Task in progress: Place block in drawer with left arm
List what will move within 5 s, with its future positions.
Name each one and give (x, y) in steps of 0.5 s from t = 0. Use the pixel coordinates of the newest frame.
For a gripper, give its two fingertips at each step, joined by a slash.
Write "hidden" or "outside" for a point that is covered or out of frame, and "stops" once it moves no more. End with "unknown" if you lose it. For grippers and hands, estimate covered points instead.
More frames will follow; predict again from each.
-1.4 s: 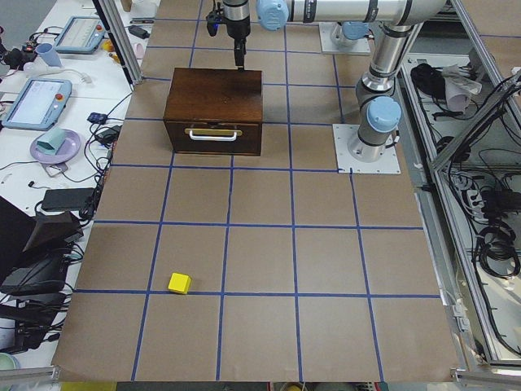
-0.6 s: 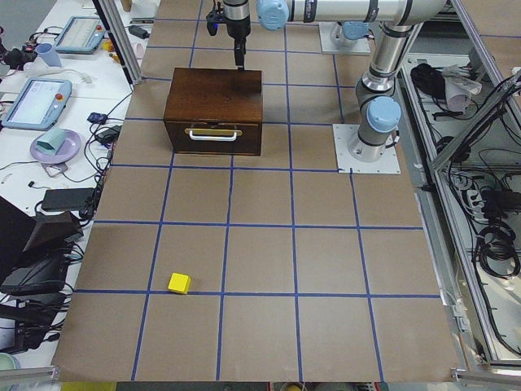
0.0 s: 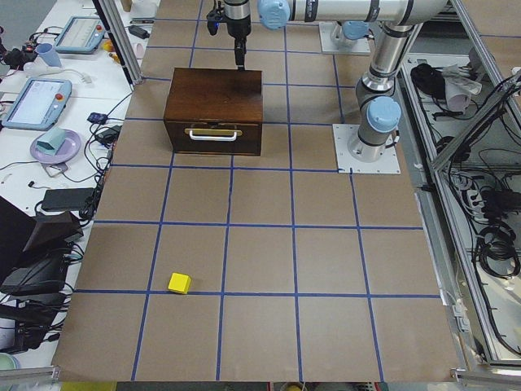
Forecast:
robot's left gripper: (242, 72)/(243, 56) (242, 72)/(243, 56) (241, 73)/(243, 56) (237, 78)/(237, 62) (226, 94)/(226, 75) (213, 117)/(215, 96) (210, 149)/(213, 127) (204, 158)/(208, 135) stops

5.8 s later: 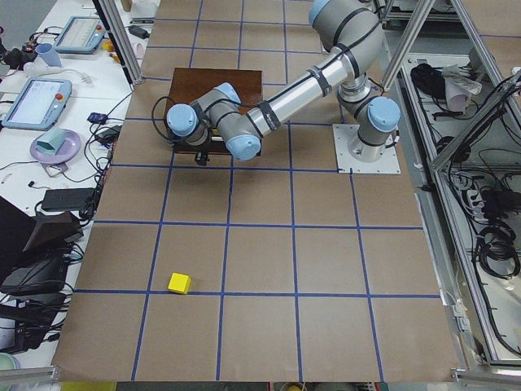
robot's left gripper: (208, 160)/(211, 137) (208, 162)/(212, 139) (204, 164)/(208, 142) (204, 166)/(209, 144) (203, 168)/(209, 146) (203, 168)/(209, 146) (203, 169)/(210, 147) (202, 169)/(208, 147) (198, 170)/(206, 149) (197, 173)/(205, 151) (197, 176)/(205, 154)

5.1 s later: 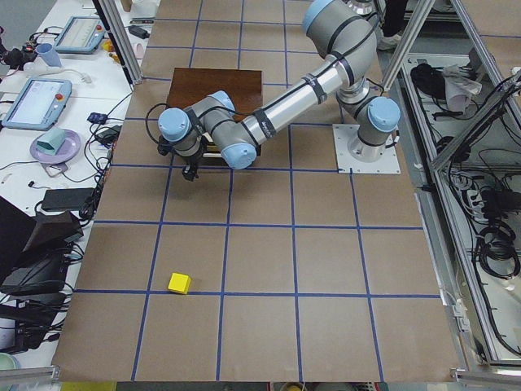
robot's left gripper: (197, 177)/(205, 155) (197, 179)/(206, 158) (195, 182)/(204, 160) (193, 183)/(203, 161) (192, 184)/(202, 163) (189, 186)/(200, 165) (189, 188)/(200, 166) (188, 191)/(200, 170) (188, 194)/(201, 173) (187, 203)/(199, 180) (182, 229)/(193, 205)

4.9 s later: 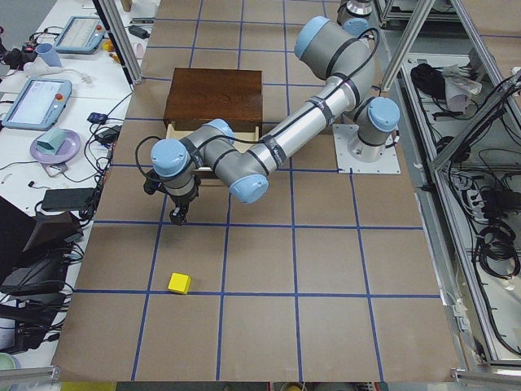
yellow block: (179, 283) (179, 283) (179, 283) (179, 283) (179, 283) (179, 285) (180, 271) (180, 251) (182, 221) (188, 167) (197, 144)
robot's left gripper: (185, 220)/(195, 196) (178, 248)/(188, 223) (177, 271)/(186, 244) (176, 285)/(185, 259) (175, 293)/(185, 268) (176, 296)/(185, 272) (178, 295)/(184, 280) (179, 278)/(185, 262) (178, 228)/(184, 212) (186, 172)/(190, 158) (198, 145)/(200, 131)

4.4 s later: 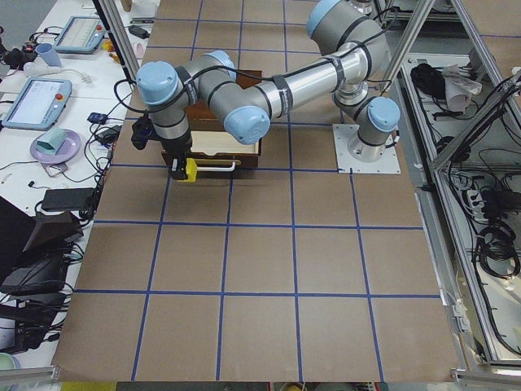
yellow block: (186, 169) (196, 147) (202, 133) (204, 137) (206, 140) (205, 143) stops
robot's left gripper: (185, 179)/(189, 164) (196, 147)/(199, 133) (202, 140)/(205, 127) (204, 146)/(206, 134) (206, 148)/(208, 136) (206, 149)/(208, 137) (205, 152)/(207, 140) (202, 154)/(205, 134) (199, 150)/(203, 129) (202, 135)/(204, 114) (204, 107)/(205, 89)

